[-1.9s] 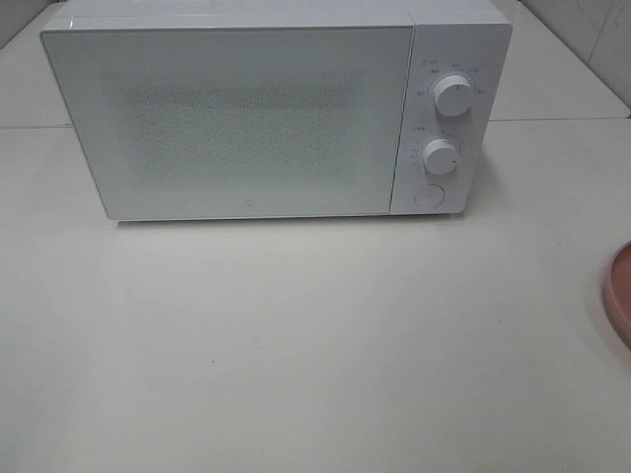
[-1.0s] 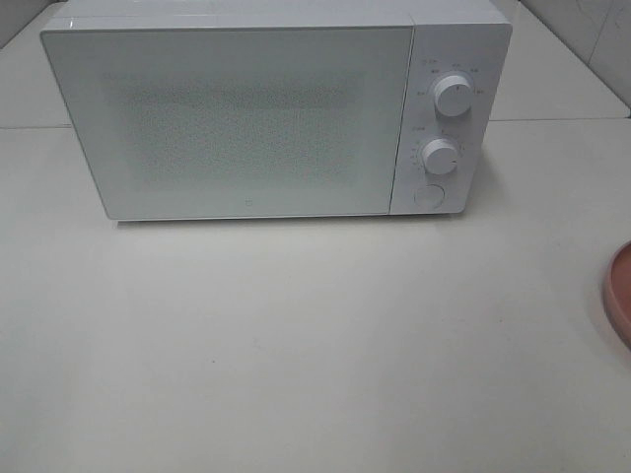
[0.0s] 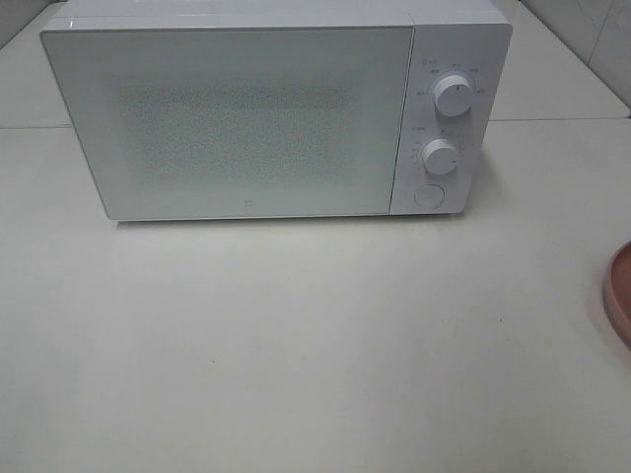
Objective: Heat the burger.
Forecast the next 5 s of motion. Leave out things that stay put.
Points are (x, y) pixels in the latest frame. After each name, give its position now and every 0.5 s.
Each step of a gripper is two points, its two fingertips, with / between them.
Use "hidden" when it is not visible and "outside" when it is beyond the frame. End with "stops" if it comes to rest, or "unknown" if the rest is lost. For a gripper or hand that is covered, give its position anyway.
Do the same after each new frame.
black robot gripper: outside outside (618, 126)/(626, 151) (589, 144)/(592, 152) (566, 146)/(568, 156) (530, 161)/(532, 172) (477, 184)/(479, 195) (457, 211)/(460, 222) (449, 207)/(452, 218) (441, 202)/(444, 213) (433, 198)/(435, 209)

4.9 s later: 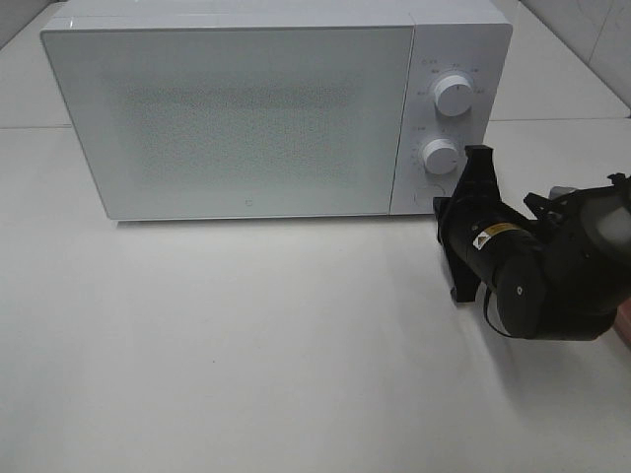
white microwave door: (237, 123) (237, 123) (237, 123) (237, 123) (226, 160) (183, 198) (154, 220) stops
black robot gripper: (435, 199)/(437, 210) (423, 193)/(425, 203) (427, 191)/(429, 201) (425, 189)/(427, 199) (424, 189)/(426, 199) (426, 192)/(428, 202) (438, 204)/(440, 214) (460, 217)/(462, 227) (473, 220)/(479, 232) (476, 239)/(479, 257) (496, 260)/(504, 282)

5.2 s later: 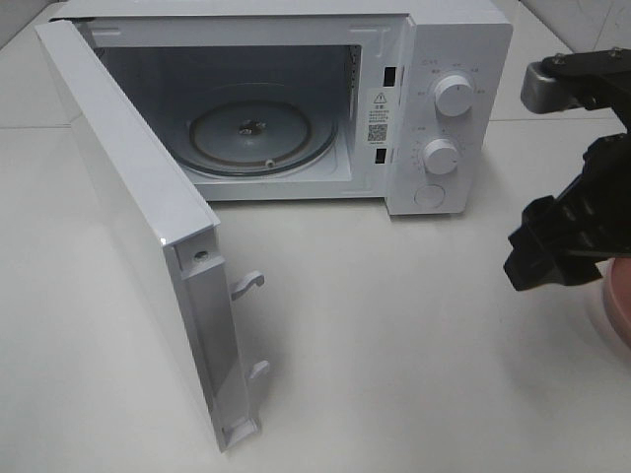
pink plate: (629, 301) (629, 301) (629, 301) (629, 301) (629, 301) (629, 301) (629, 306) (629, 313) (629, 323) (629, 331) (629, 308)
black robot gripper: (506, 266)/(518, 289) (539, 298)/(557, 319) (552, 310)/(579, 317) (564, 323)/(601, 315) (573, 334)/(619, 314) (571, 341)/(615, 318) (591, 331)/(609, 319) (595, 332)/(608, 321) (597, 348)/(611, 336) (585, 349)/(601, 338) (590, 329)/(604, 317)

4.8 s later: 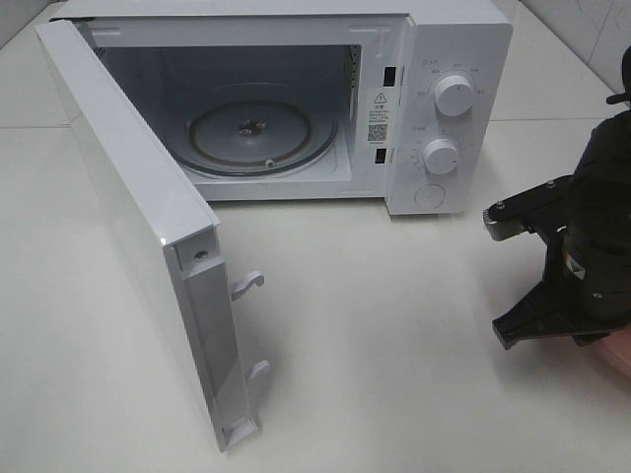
pink plate: (629, 323) (629, 285) (629, 259) (629, 267) (623, 279) (589, 266) (512, 269) (465, 255) (424, 226) (417, 207) (418, 209)
burger: hidden hidden hidden (629, 223) (619, 233) (574, 228) (485, 229) (431, 217) (390, 193) (386, 177) (387, 182)
black robot gripper: (588, 340)/(603, 328) (594, 314)/(606, 300) (600, 302)/(609, 287) (614, 322)/(619, 306) (629, 331)/(629, 313) (624, 294)/(624, 273) (589, 254)/(588, 230) (530, 230)/(524, 210) (489, 197)/(481, 179) (489, 177)/(481, 159) (493, 178)/(485, 160)

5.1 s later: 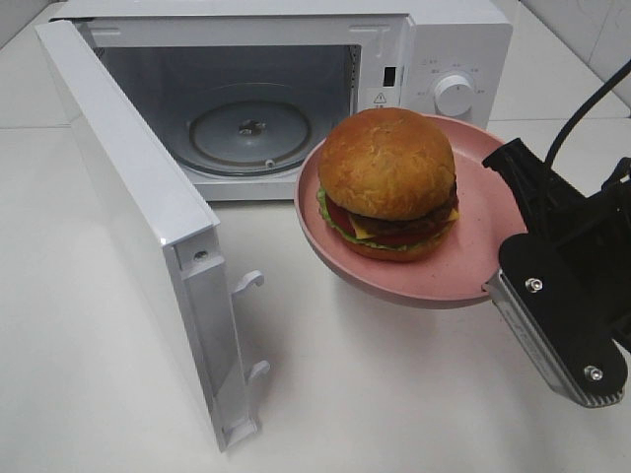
pink plate: (418, 210) (397, 217) (371, 224) (344, 228) (304, 222) (278, 198) (267, 183) (255, 168) (246, 153) (246, 142) (244, 136)
burger: (387, 183) (368, 192) (343, 201) (315, 207) (278, 202) (256, 178) (246, 161) (235, 144) (227, 128) (225, 115) (222, 111)
black robot gripper: (494, 178)/(486, 161) (463, 188)/(456, 171) (437, 197)/(430, 181) (408, 201)/(401, 185) (363, 191)/(356, 176) (332, 164)/(326, 149) (315, 147)/(310, 133) (299, 129)/(295, 116) (285, 113)/(281, 100) (280, 101)/(277, 88) (272, 94)/(269, 82)

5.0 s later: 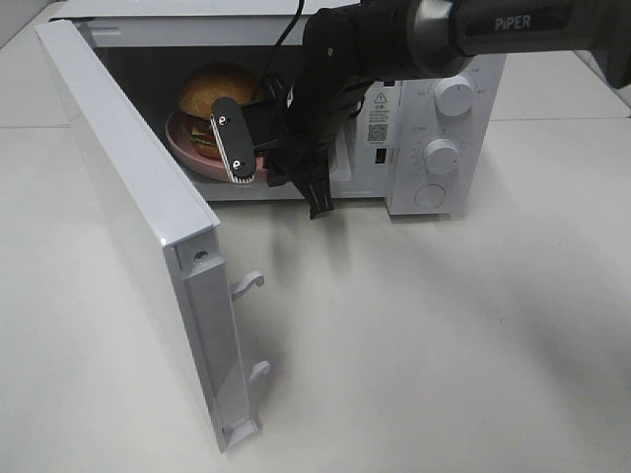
pink plate: (244, 136) (251, 131) (259, 125) stops
burger: (222, 111) (230, 106) (238, 101) stops
black robot gripper: (272, 94)/(269, 82) (278, 90)/(275, 78) (283, 87)/(280, 75) (280, 86)/(277, 70) (279, 118)/(276, 59) (288, 149)/(292, 55) (307, 183)/(310, 65) (333, 204)/(345, 82) (354, 170)/(381, 155) (428, 194)/(448, 214) (537, 251)/(558, 276)

